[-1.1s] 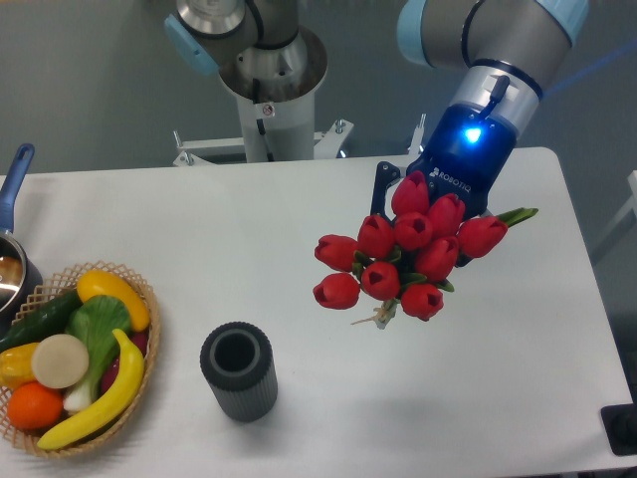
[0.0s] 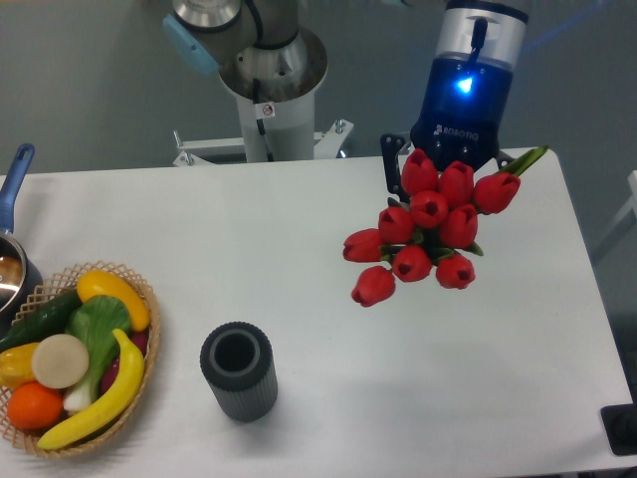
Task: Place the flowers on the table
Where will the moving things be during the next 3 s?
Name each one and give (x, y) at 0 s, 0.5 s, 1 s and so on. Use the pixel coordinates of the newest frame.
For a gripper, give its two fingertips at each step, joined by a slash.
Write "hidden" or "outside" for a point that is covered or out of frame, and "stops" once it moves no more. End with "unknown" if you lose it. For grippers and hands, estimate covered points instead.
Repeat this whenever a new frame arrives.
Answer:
red tulip bouquet: (427, 228) (432, 257) (410, 285) (407, 296) (409, 316) (417, 336) (421, 345)
gripper: (451, 248)/(409, 238) (456, 250)/(422, 246) (428, 278)/(400, 272) (426, 288)/(402, 281) (419, 307)/(397, 298) (429, 315)/(392, 299) (441, 287)/(390, 267)

